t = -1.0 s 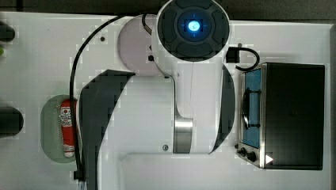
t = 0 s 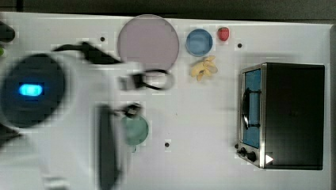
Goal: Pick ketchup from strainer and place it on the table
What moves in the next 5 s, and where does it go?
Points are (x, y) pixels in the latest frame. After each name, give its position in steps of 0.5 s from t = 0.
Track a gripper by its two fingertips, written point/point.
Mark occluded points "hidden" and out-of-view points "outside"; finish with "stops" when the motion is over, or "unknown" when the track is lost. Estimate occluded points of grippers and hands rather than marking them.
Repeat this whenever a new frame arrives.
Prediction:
red ketchup bottle: hidden (70, 126) (70, 126) (70, 126) (70, 125) (68, 124) (55, 124) (49, 112) hidden hidden hidden
gripper: (129, 105)/(98, 88) (57, 126)/(25, 123) (48, 123)/(19, 125) (66, 120)/(41, 120) (79, 123)/(56, 122) (74, 122)/(59, 120) (60, 130)/(43, 128) (43, 119)/(22, 115) (91, 91)/(71, 85) (177, 77)/(161, 69) (210, 93)/(196, 84)

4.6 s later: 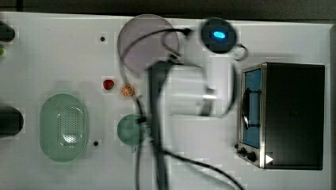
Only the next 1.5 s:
gripper: (195, 82)/(179, 72) (204, 97)/(190, 88) (181, 111)/(165, 103) (188, 109)/(168, 99)

